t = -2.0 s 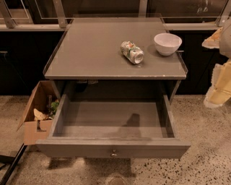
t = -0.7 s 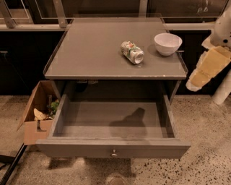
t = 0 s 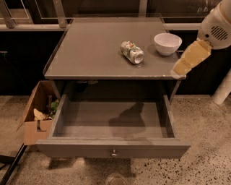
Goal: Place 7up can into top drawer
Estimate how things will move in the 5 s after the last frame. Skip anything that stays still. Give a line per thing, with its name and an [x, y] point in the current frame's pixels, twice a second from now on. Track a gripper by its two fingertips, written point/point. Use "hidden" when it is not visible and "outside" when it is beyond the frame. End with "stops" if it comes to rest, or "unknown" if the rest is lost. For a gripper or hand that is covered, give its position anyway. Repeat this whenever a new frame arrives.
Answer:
robot gripper: [175, 75]/[195, 45] [164, 69]/[185, 43] [164, 69]/[185, 43] [151, 66]/[171, 40] [138, 60]/[159, 37] [129, 55]/[151, 36] [130, 55]/[152, 36] [127, 51]/[150, 35] [124, 49]/[148, 35] [121, 51]/[148, 38] [119, 53]/[148, 40]

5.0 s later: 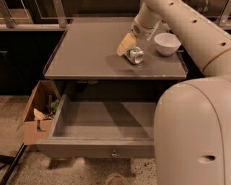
7up can: [132, 53] [132, 53] [132, 53] [132, 53] [132, 52] [133, 52] [135, 50] [140, 53] [140, 58] [144, 63] [145, 66]
robot gripper: [119, 53]/[148, 40] [118, 56]/[147, 43] [120, 57]/[144, 46] [123, 58]/[141, 48] [126, 57]/[138, 49] [126, 56]/[138, 48] [129, 55]/[140, 46] [134, 59]/[143, 49] [137, 65]/[143, 53] [142, 71]/[147, 57] [142, 74]/[147, 59]

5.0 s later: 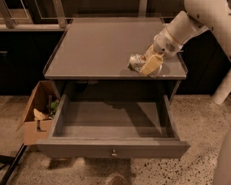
7up can: [145, 66] [141, 68] [138, 74] [139, 81] [139, 88] [139, 94] [139, 98] [138, 109] [136, 114] [134, 119] [133, 121]
robot gripper: [142, 74]/[147, 59] [139, 76]/[143, 61] [137, 83]/[140, 66] [135, 90]/[140, 73] [134, 96]/[140, 79] [134, 103]/[141, 87] [134, 106]/[141, 91] [133, 116]/[140, 102] [131, 120]/[138, 107] [129, 125]/[136, 112] [129, 126]/[136, 114]

